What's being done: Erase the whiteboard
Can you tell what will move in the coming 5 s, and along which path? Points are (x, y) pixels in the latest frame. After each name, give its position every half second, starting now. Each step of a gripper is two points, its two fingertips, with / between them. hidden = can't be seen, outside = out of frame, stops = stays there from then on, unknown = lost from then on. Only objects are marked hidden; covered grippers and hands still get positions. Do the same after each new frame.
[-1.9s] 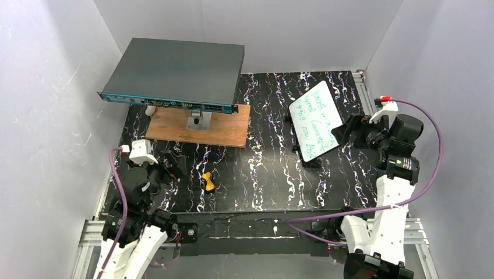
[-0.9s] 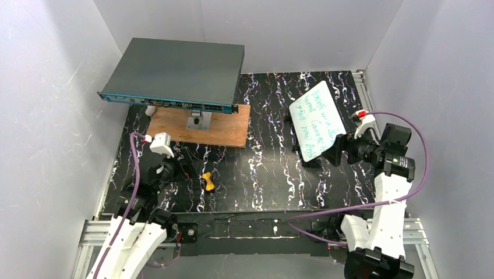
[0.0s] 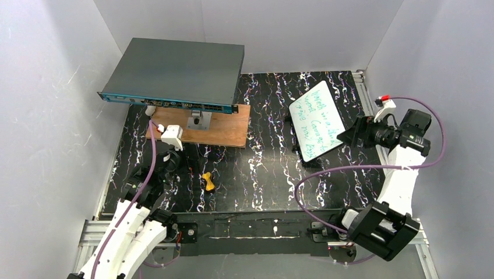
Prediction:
whiteboard with green writing: (317, 122) (317, 122) (317, 122) (317, 122) (317, 122) (317, 122) (317, 122) (317, 122) (319, 117) (315, 115) (297, 145)
left gripper: (198, 154)/(194, 174) (198, 154)/(194, 174) (197, 152)/(194, 172) (197, 151)/(194, 171) (197, 150)/(194, 170) (197, 150)/(194, 170) (197, 150)/(194, 170) (197, 150)/(194, 170) (199, 151)/(196, 170) (216, 158)/(205, 174) (232, 169)/(217, 185)
right gripper: (337, 136)/(350, 146) (348, 121)/(358, 130) (346, 113)/(355, 121) (334, 113)/(341, 116) (327, 114)/(335, 115) (329, 112)/(336, 115) (330, 114)/(337, 117) (329, 116)/(334, 118) (330, 113)/(334, 116) (328, 114)/(331, 117) (310, 140)/(313, 142)

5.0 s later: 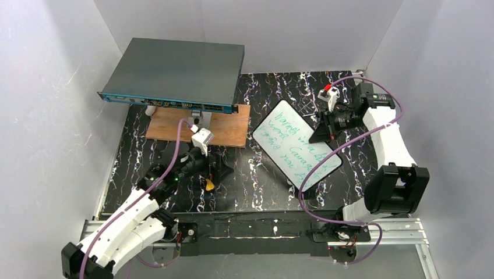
whiteboard with green writing: (296, 146) (287, 157) (284, 161) (286, 167) (288, 168) (288, 169) (287, 169) (287, 172) (287, 175) stops
yellow bone-shaped eraser: (208, 182) (208, 182) (208, 182) (208, 182) (208, 182) (208, 182) (207, 182) (213, 175) (223, 171) (235, 166) (242, 159)
left gripper: (232, 170)/(217, 185) (217, 167)/(213, 183) (212, 168)/(211, 186) (211, 172)/(211, 187) (211, 175)/(211, 189) (212, 177)/(206, 186) (211, 180)/(203, 183) (216, 171)/(210, 179) (225, 168)/(219, 175) (238, 165)/(232, 171) (245, 158)/(238, 164)
right gripper: (310, 140)/(313, 143) (299, 149)/(302, 152) (296, 153)/(299, 155) (296, 156)/(299, 158) (296, 157)/(299, 159) (296, 158)/(299, 159) (296, 158)/(299, 160) (296, 161)/(299, 162) stops

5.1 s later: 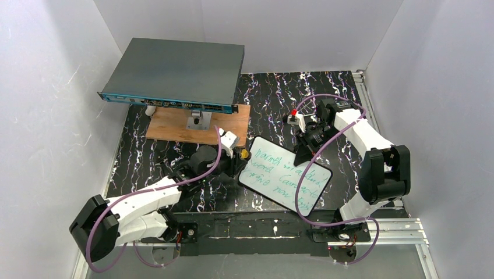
yellow bone-shaped eraser: (243, 158) (253, 154) (256, 155) (258, 158) (260, 161) (255, 158) (257, 160) (255, 157) (257, 158) (253, 155) (250, 153)
left gripper: (245, 157)/(239, 163) (255, 154)/(249, 158) (259, 155)/(252, 160) (260, 156)/(254, 162) (262, 159)/(256, 164) (257, 157)/(251, 162) (259, 159)/(253, 164) (257, 155)/(251, 161) (259, 156)/(253, 162) (256, 154)/(249, 160) (252, 152)/(246, 158)

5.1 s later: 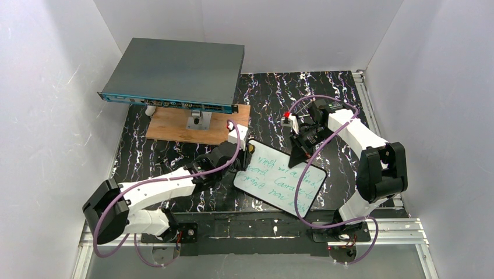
yellow bone-shaped eraser: (249, 153) (258, 155) (261, 157) (259, 159) (256, 160) (252, 158) (249, 149) (253, 148) (264, 156) (259, 151) (266, 158)
left gripper: (252, 152)/(245, 157) (260, 154)/(254, 159) (263, 156)/(257, 161) (261, 158)/(255, 163) (258, 158)/(252, 164) (254, 156)/(248, 161) (252, 149)/(245, 154) (256, 147)/(249, 152) (266, 154)/(260, 160) (261, 149)/(255, 155) (269, 156)/(263, 161)

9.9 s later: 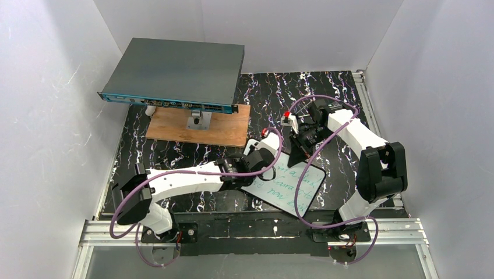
yellow bone-shaped eraser: (268, 160) (266, 162) (265, 164) (261, 165) (258, 165) (259, 161) (268, 159) (273, 161) (272, 164) (268, 163) (260, 158)
left gripper: (270, 159)/(264, 164) (269, 160)/(262, 166) (267, 163)/(261, 168) (264, 163)/(258, 169) (260, 163)/(254, 169) (262, 159)/(256, 164) (270, 157)/(264, 163) (275, 159)/(269, 164) (274, 162)/(268, 168) (270, 161)/(264, 167) (262, 156)/(256, 162)

